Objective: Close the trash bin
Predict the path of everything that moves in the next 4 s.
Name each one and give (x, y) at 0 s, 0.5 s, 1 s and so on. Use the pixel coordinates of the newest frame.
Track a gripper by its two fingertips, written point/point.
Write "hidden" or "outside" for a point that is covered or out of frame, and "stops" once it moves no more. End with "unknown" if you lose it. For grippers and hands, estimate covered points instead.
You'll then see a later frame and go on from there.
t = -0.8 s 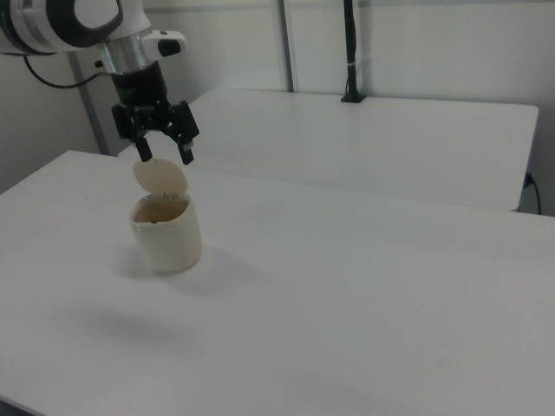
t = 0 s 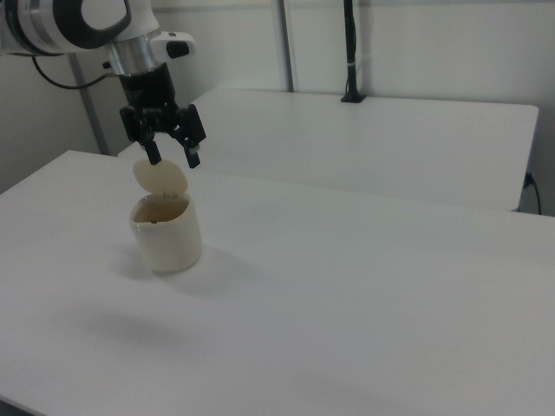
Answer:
cream trash bin lid: (160, 177) (160, 177) (160, 177) (160, 178) (159, 187) (159, 196) (161, 207) stops
gripper: (195, 165)/(160, 162) (184, 167)/(180, 167) (181, 144)/(180, 144) (167, 149)/(167, 149) (156, 160)/(155, 160) (157, 189)/(157, 189) (163, 215)/(162, 215) (165, 207)/(164, 207) (164, 176)/(162, 176)

